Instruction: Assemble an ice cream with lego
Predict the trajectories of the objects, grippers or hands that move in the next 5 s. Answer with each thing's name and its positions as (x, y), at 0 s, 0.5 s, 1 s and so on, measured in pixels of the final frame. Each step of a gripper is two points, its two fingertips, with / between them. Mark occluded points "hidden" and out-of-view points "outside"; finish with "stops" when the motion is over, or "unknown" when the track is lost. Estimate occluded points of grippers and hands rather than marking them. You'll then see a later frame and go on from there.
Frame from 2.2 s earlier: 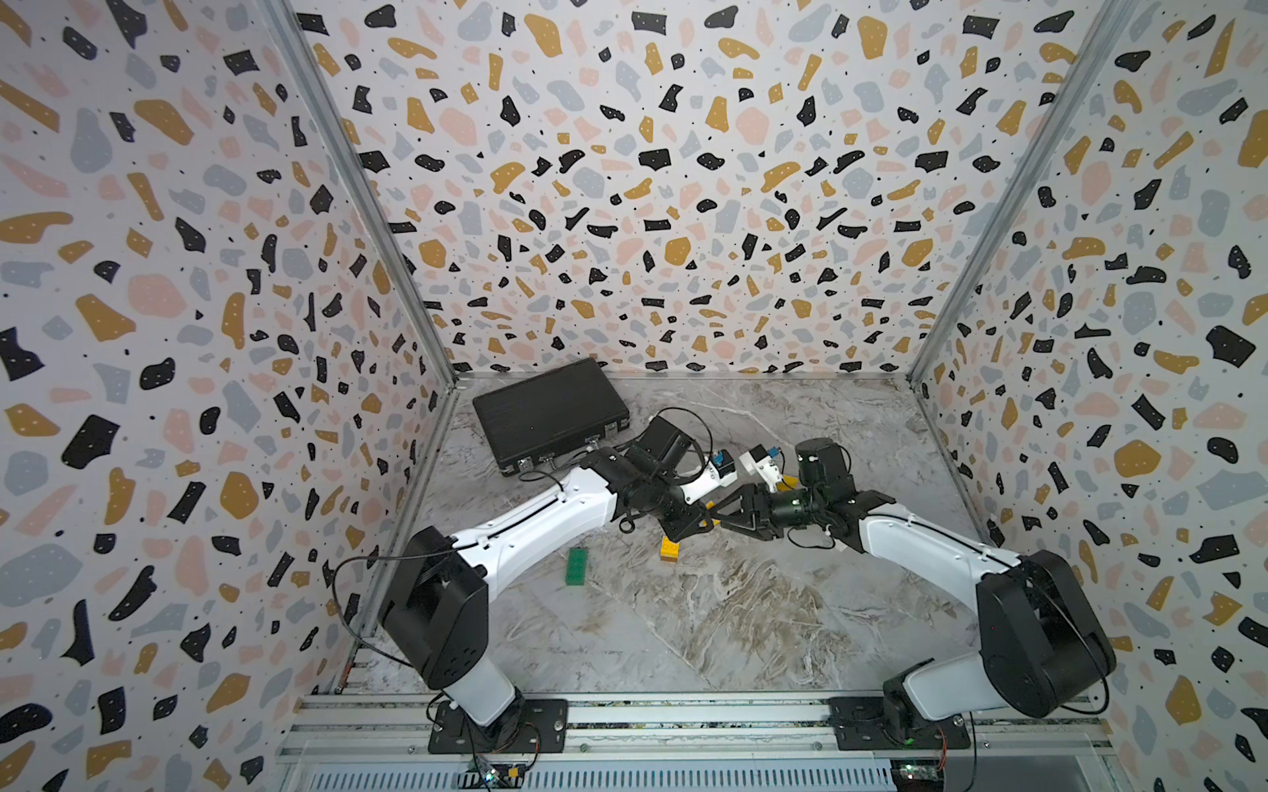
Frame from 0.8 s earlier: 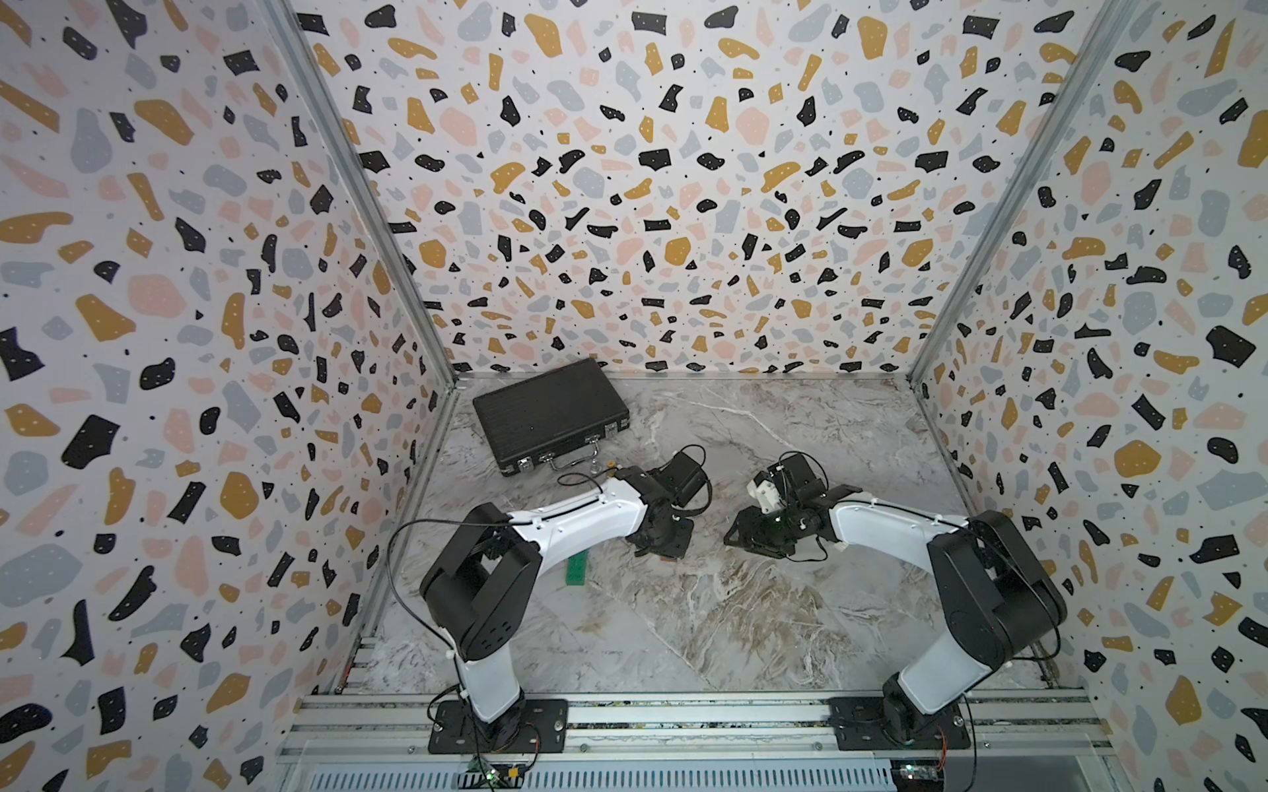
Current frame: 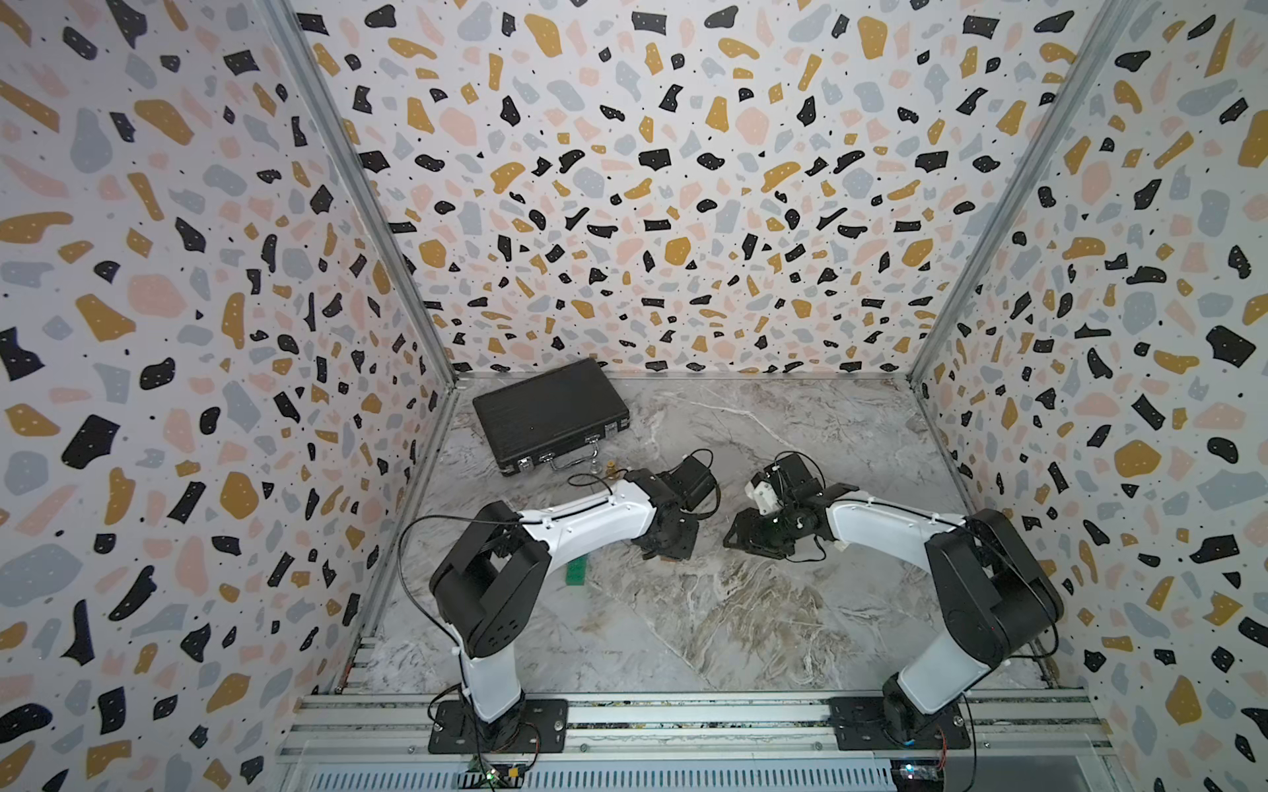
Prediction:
robot's left gripper: (663, 545)/(678, 549) (662, 547)/(676, 550) (655, 547)/(681, 553) (650, 541)/(687, 550) (642, 525)/(670, 523) (656, 530)/(676, 527) (657, 540)/(673, 537) (660, 543)/(672, 539) (661, 545)/(672, 542) (665, 543)/(673, 541) (649, 545)/(673, 540)
robot's right gripper: (724, 543)/(744, 549) (722, 544)/(744, 549) (721, 544)/(743, 550) (720, 543)/(742, 549) (704, 536)/(718, 543) (687, 529)/(695, 537) (682, 534)/(689, 541) (679, 535)/(686, 541) (681, 538)/(687, 544) (684, 542)/(690, 547) (692, 546)/(700, 551)

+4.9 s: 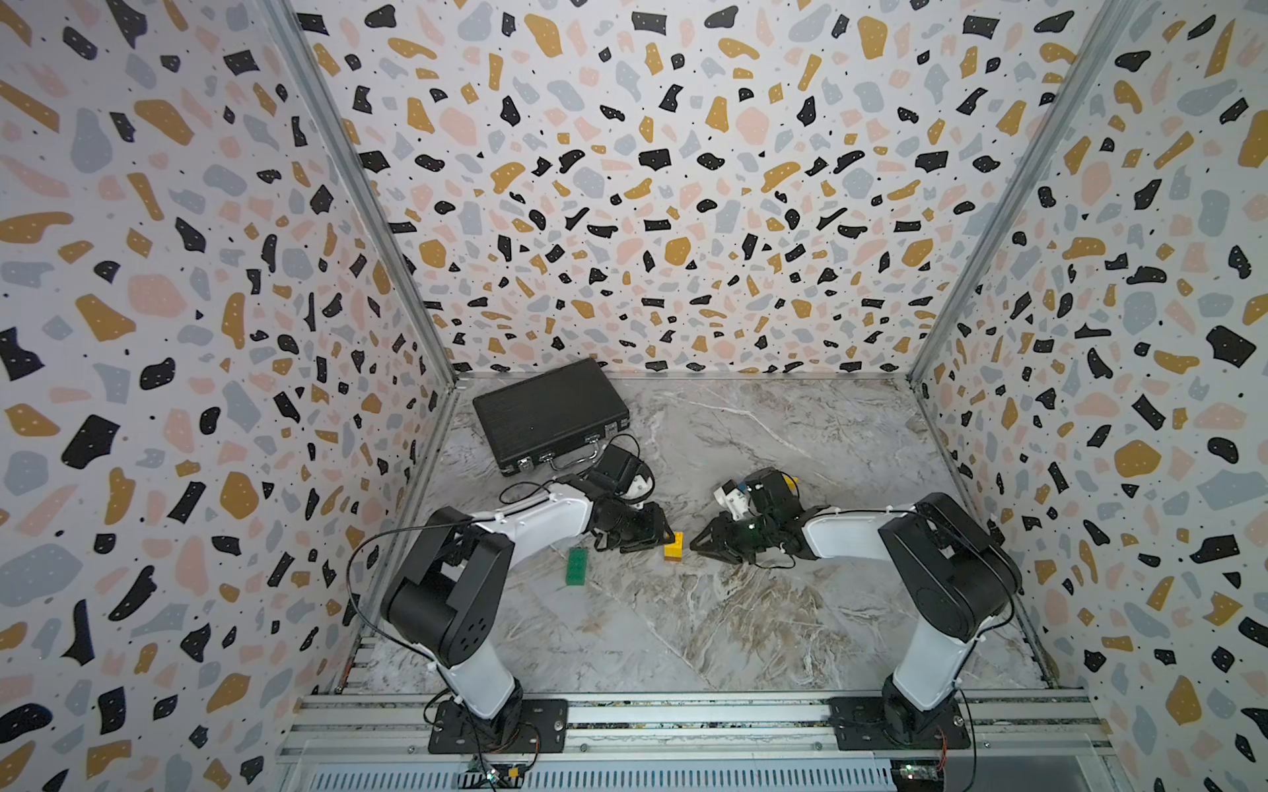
long green lego brick: (577, 566) (577, 566) (577, 566) (577, 566) (581, 562) (610, 538) (659, 524) (664, 537) stops
robot's left gripper: (653, 545)/(673, 540) (630, 524)/(675, 520) (554, 551)/(606, 552) (550, 570)/(590, 567) (570, 573)/(584, 572) (607, 534)/(621, 534) (653, 531)/(667, 533) (659, 543)/(673, 546) stops
robot's right gripper: (690, 546)/(698, 551) (703, 535)/(716, 540) (745, 515)/(764, 521) (744, 511)/(763, 516) (740, 517)/(751, 520) (707, 538)/(709, 539) (691, 554)/(694, 555) (678, 552)/(680, 553) (678, 553)/(680, 554) (678, 550)/(680, 551) (680, 538)/(688, 540)

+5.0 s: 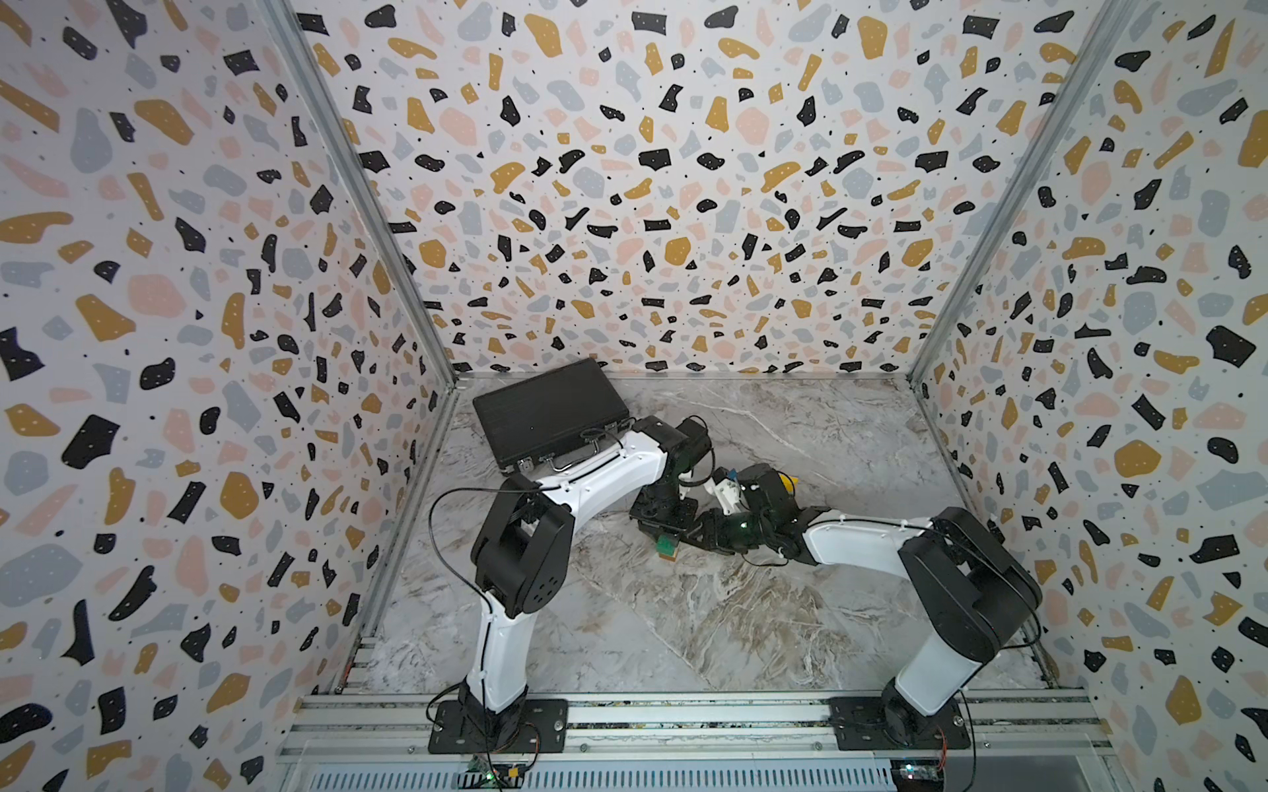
white lego brick: hidden hidden hidden hidden hidden (846, 537) (847, 537) (837, 531) (781, 504) (739, 493) (715, 496)
robot's left gripper: (662, 541)/(676, 545) (662, 541)/(675, 545) (657, 539)/(678, 546) (648, 521)/(696, 537) (588, 502)/(641, 520) (583, 520)/(635, 537) (589, 523)/(641, 540) (590, 523)/(642, 540) (605, 518)/(654, 527) (658, 493)/(698, 481) (680, 479)/(719, 467)
robot's right gripper: (680, 537)/(689, 540) (686, 528)/(698, 534) (690, 527)/(702, 534) (701, 523)/(717, 529) (798, 500)/(836, 523) (842, 525)/(880, 553) (844, 533)/(862, 546) (842, 532)/(850, 537) (745, 481)/(748, 485) (721, 483)/(720, 486) (714, 500)/(715, 501)

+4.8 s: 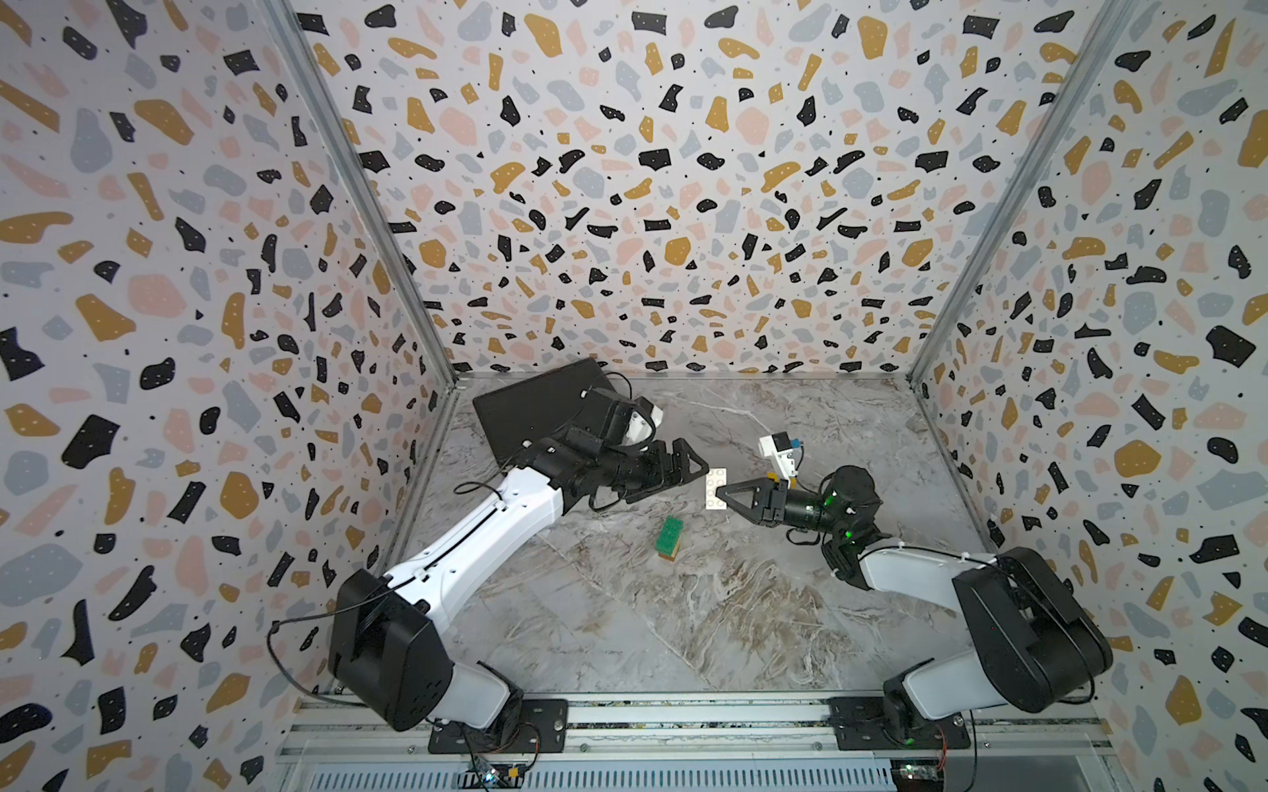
white lego brick: (717, 487) (711, 509) (709, 513) (715, 519) (697, 523) (679, 526) (667, 530) stops
robot's left gripper: (669, 484)/(708, 470) (688, 496)/(724, 488) (699, 505)/(727, 500) (711, 506)/(726, 504) (670, 496)/(685, 496) (672, 517)/(687, 521) (667, 522)/(682, 528) (668, 523)/(682, 529) (666, 524)/(685, 531) (661, 519)/(694, 531) (654, 503)/(696, 517)
robot's right gripper: (717, 491)/(717, 493) (712, 509)/(714, 510) (711, 514)/(713, 514) (716, 517)/(722, 517) (723, 509)/(737, 510) (735, 521)/(759, 527) (729, 518)/(752, 523) (727, 522)/(749, 527) (723, 523)/(744, 528) stops

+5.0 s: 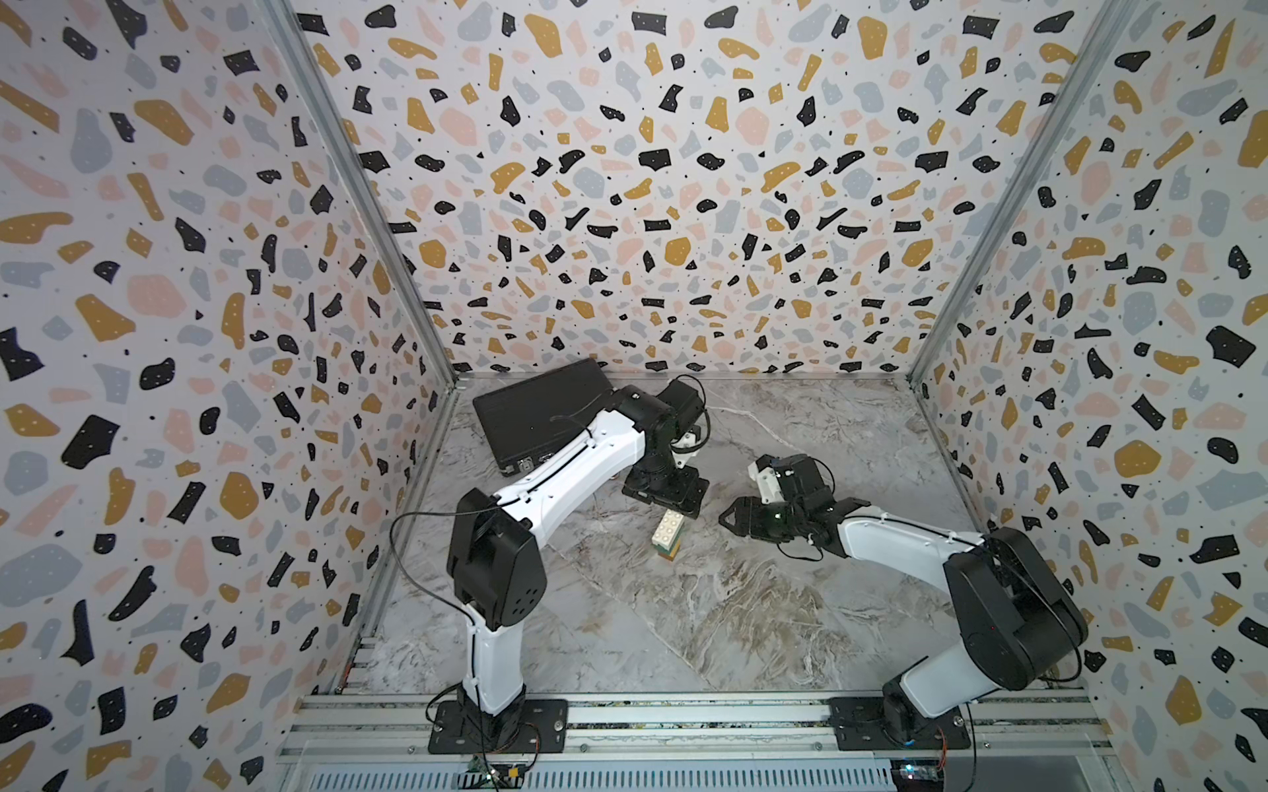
robot's left gripper: (654, 502)/(696, 517) (655, 517)/(673, 522) stops
robot's right gripper: (719, 519)/(739, 524) (713, 523)/(720, 525) (706, 530)/(711, 531) (702, 531)/(707, 532) (702, 532)/(707, 533) (703, 533)/(708, 534) (703, 532)/(710, 534) (703, 533)/(713, 535) (702, 532)/(713, 534) (702, 533)/(713, 535) (693, 538)/(700, 540)

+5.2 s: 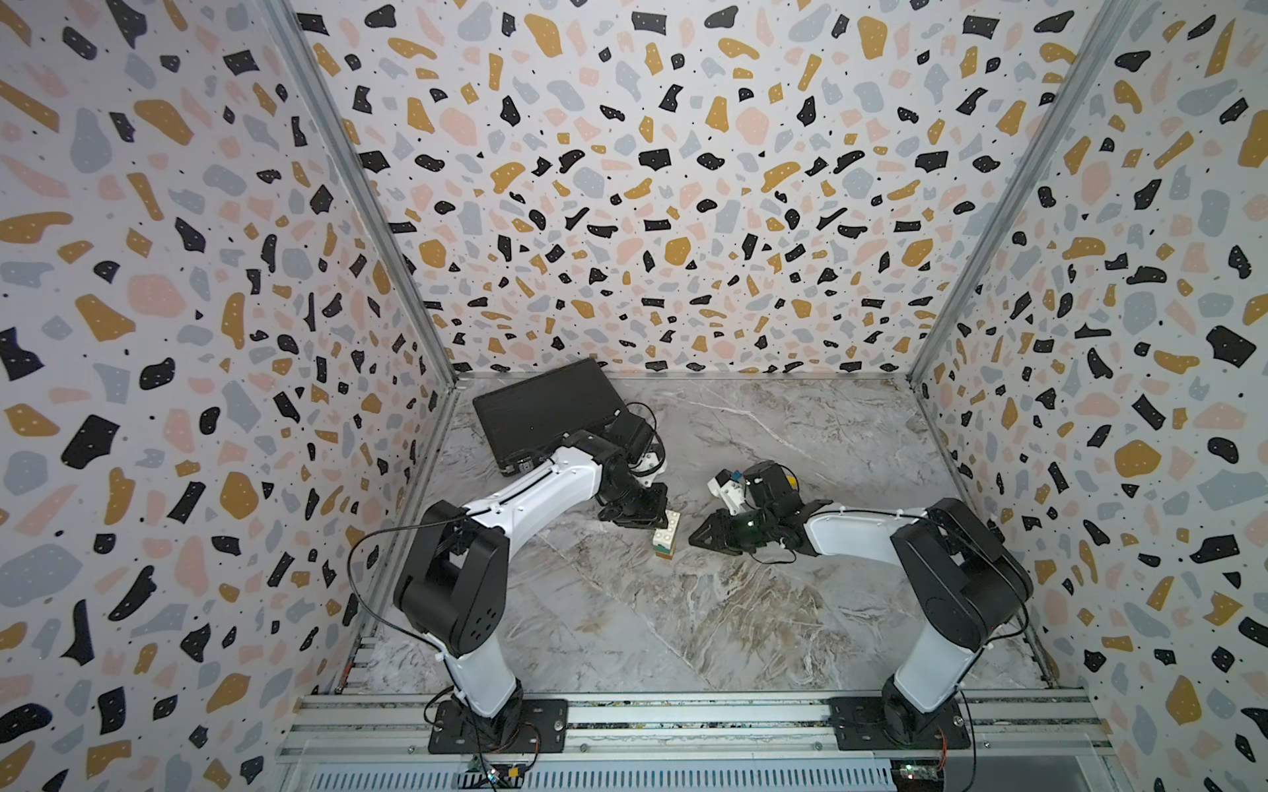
robot's left gripper: (658, 528)/(666, 528) (661, 528)/(667, 528) (663, 529)/(670, 529) (665, 529)/(672, 529) (650, 527)/(672, 528) (642, 522)/(679, 523) (645, 515)/(683, 529) (652, 516)/(683, 534) (659, 524)/(680, 535) (660, 526)/(683, 538) (661, 518)/(691, 534)

